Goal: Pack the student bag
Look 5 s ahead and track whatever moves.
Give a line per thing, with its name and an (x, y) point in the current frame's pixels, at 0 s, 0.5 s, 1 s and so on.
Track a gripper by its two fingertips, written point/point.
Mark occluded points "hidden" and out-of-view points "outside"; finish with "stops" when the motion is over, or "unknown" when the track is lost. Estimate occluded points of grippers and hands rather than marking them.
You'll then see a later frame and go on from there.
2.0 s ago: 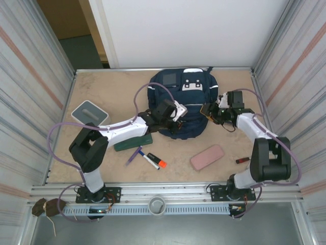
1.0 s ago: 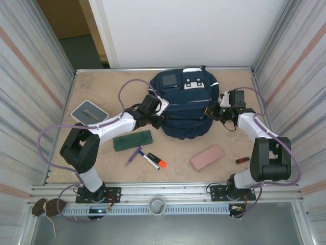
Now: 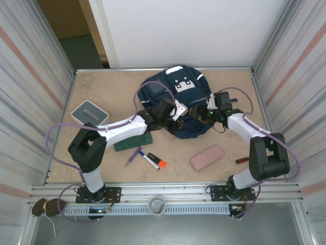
pink pencil case: (207, 157) (207, 157) (207, 157) (207, 157) (207, 157) (207, 157) (207, 157) (205, 156) (198, 153) (197, 147) (193, 127)
robot's left gripper: (181, 124)/(181, 124) (165, 120)/(165, 120) (150, 108)/(152, 109) (157, 103)/(169, 113) (169, 101)/(176, 111) (174, 107)/(174, 107) (170, 97)/(171, 97) (170, 97)/(171, 97) (170, 97)/(171, 97) (170, 97)/(171, 97) (170, 87)/(170, 87)
robot's right gripper: (191, 113)/(198, 117) (200, 113)/(200, 113) (194, 113)/(194, 113) (184, 107)/(185, 108) (184, 107)/(185, 108) (186, 110)/(190, 112) (198, 129)/(215, 133) (204, 151)/(220, 160) (188, 146)/(205, 151) (187, 153)/(200, 154) (185, 129)/(197, 130)

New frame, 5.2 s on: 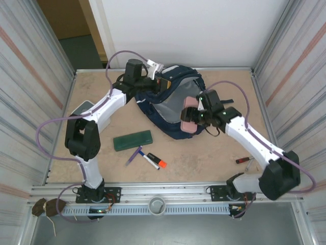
pink pencil case: (190, 115) (181, 100) (176, 98) (170, 96) (167, 95) stops
dark green case: (133, 140) (133, 140) (133, 140) (133, 140) (133, 140) (133, 140) (132, 140) (130, 138) (129, 136) (128, 135) (126, 134)
robot's right gripper: (183, 116)/(194, 118) (176, 99)/(185, 105) (173, 95)/(183, 103) (171, 93)/(174, 97) (174, 95)/(183, 100) (150, 135)/(162, 122) (144, 145)/(151, 130) (140, 141)/(147, 126) (139, 137)/(148, 124) (137, 137)/(144, 121) (133, 138)/(136, 122)

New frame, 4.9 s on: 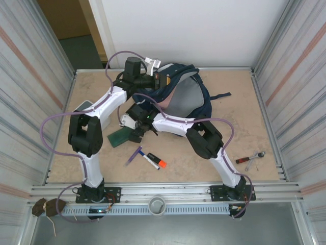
dark green case: (126, 134) (124, 133) (131, 131) (139, 130) (150, 125) (179, 105) (189, 95) (186, 94) (183, 92) hidden hidden
robot's left gripper: (169, 80)/(169, 81) (169, 80)/(169, 80) (169, 80)/(169, 80) (169, 80)/(169, 81) (169, 78)/(170, 78) (169, 77)/(169, 77) (170, 77)/(170, 77) (171, 78)/(172, 78) (171, 79)/(171, 79) (178, 94)/(183, 96) (138, 89)/(147, 88)
robot's right gripper: (133, 137)/(137, 120) (128, 138)/(130, 122) (141, 136)/(143, 124) (148, 136)/(152, 127) (160, 139)/(166, 130) (194, 127)/(205, 125) (186, 105)/(197, 106) (179, 96)/(190, 99) (180, 104)/(191, 107) (206, 106)/(218, 112) (194, 108)/(206, 113)

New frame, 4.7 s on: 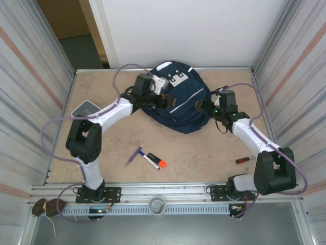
navy backpack: (175, 97) (174, 97) (175, 97) (175, 96) (170, 97) (169, 100) (172, 102) stops
robot's left gripper: (165, 97)/(174, 101) (141, 93)/(149, 90) (145, 99)/(152, 97) (150, 98)/(151, 98) (147, 113)/(148, 112) (153, 117)/(154, 117) (153, 117)/(153, 117) (152, 117)/(153, 117) (152, 117)/(153, 117) (152, 117)/(152, 117) (149, 117)/(149, 117)
robot's right gripper: (199, 105)/(211, 111) (195, 110)/(205, 113) (196, 111)/(203, 113) (197, 110)/(203, 111) (189, 94)/(197, 95) (177, 104)/(190, 104) (161, 123)/(171, 123) (159, 125)/(170, 125) (164, 125)/(170, 125) (166, 126)/(168, 126) (173, 128)/(173, 128)

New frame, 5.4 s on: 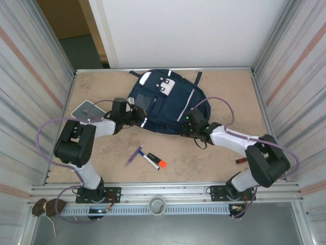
navy backpack: (169, 103) (167, 102) (165, 103) (164, 104) (164, 104) (162, 104) (161, 106) (161, 106) (164, 104) (163, 105) (167, 106)
robot's left gripper: (145, 114)/(145, 114) (138, 109)/(142, 108) (156, 108)/(164, 116) (170, 116)/(173, 125) (170, 118)/(170, 120) (159, 112)/(162, 119) (170, 113)/(173, 123) (167, 116)/(168, 117) (155, 109)/(159, 116) (171, 110)/(173, 114) (168, 113)/(168, 114)
robot's right gripper: (185, 129)/(185, 129) (187, 126)/(188, 126) (183, 123)/(183, 123) (180, 123)/(180, 123) (191, 120)/(191, 120) (190, 116)/(190, 116) (181, 118)/(181, 118) (193, 112)/(193, 112) (192, 109)/(192, 109) (186, 111)/(186, 111) (193, 108)/(194, 108)

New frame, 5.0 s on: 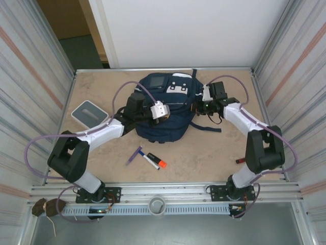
navy backpack: (167, 106) (170, 106) (170, 106) (174, 104) (177, 103) (174, 103) (172, 103) (169, 103) (169, 103) (170, 103) (172, 103)
robot's left gripper: (168, 113)/(169, 114) (165, 113)/(165, 114) (164, 113)/(164, 114) (154, 105)/(157, 109) (137, 106)/(149, 110) (144, 112)/(158, 116) (144, 113)/(159, 117) (148, 110)/(166, 115) (147, 107)/(161, 111) (153, 111)/(158, 113) (153, 113)/(156, 114)
robot's right gripper: (193, 108)/(194, 108) (199, 105)/(203, 106) (202, 98)/(208, 103) (206, 111)/(207, 111) (196, 114)/(206, 117) (180, 104)/(187, 107) (177, 103)/(178, 103) (172, 101)/(172, 101) (172, 101)/(172, 102) (174, 103)/(174, 103) (176, 102)/(176, 102)

